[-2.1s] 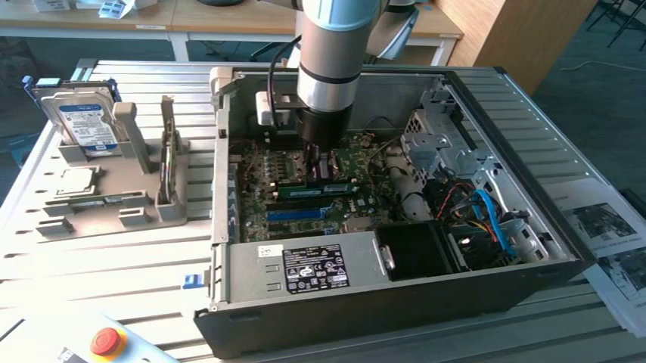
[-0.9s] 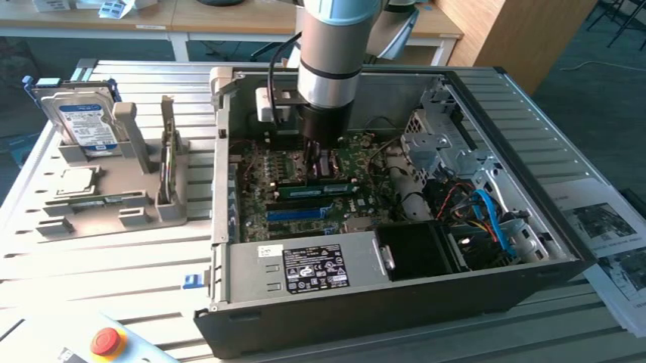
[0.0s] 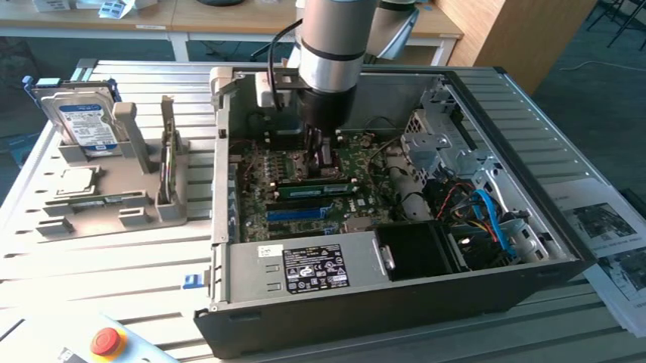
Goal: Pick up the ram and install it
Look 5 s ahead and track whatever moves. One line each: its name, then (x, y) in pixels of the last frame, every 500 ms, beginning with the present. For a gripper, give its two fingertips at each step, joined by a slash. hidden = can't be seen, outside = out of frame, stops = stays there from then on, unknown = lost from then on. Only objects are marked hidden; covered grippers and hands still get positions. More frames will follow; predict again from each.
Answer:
gripper: (313, 174)/(313, 174) (314, 168)/(314, 168) (314, 162)/(314, 163) (315, 156)/(315, 157) (316, 151)/(316, 151) (317, 145)/(317, 145) stops

